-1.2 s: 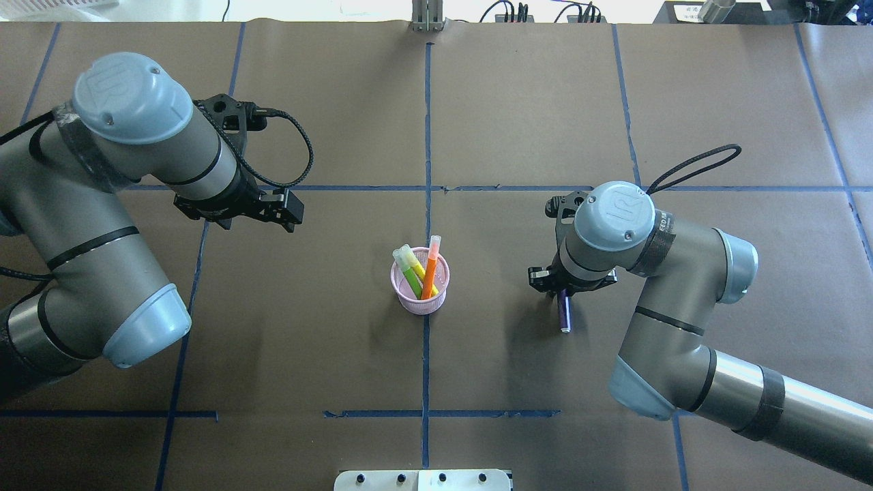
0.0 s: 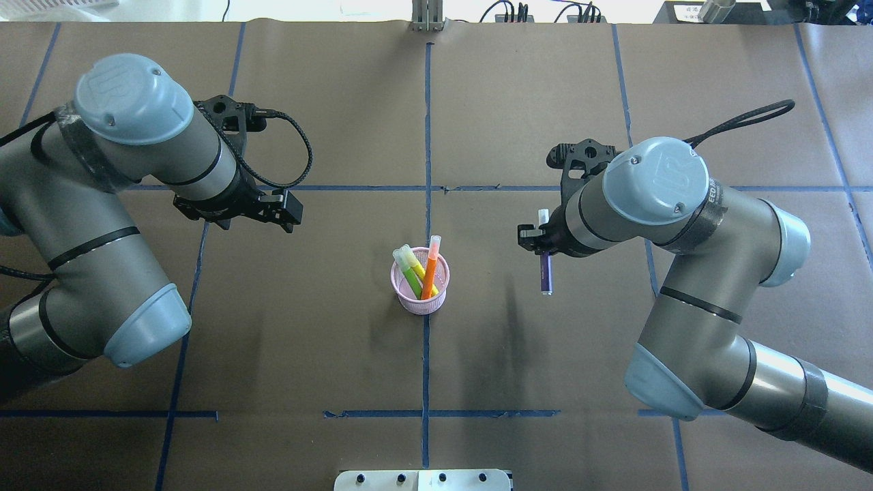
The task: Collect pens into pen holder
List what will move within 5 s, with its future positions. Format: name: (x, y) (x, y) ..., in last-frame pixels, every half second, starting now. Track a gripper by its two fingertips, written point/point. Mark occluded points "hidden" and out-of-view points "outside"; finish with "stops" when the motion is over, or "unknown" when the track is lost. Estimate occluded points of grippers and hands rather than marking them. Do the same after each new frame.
purple pen: (546, 251) (507, 218) (460, 225) (436, 236) (430, 237) hidden (426, 277) stops
robot's left gripper: (231, 224)/(288, 228) (230, 226)/(287, 230) (231, 227)/(288, 230) (232, 228)/(290, 231) (232, 228)/(289, 232) (232, 228)/(290, 231) (232, 227)/(289, 231) (219, 215)/(276, 220) (129, 174)/(185, 188) outside/(11, 161) outside
robot's right gripper: (538, 249)/(548, 249) (499, 211)/(510, 212) (454, 223)/(465, 225) (432, 231)/(443, 233) (421, 231)/(437, 233) (399, 233)/(450, 240) (418, 228)/(476, 236) (480, 211)/(539, 213) (587, 175)/(643, 168) (765, 168)/(815, 149) outside

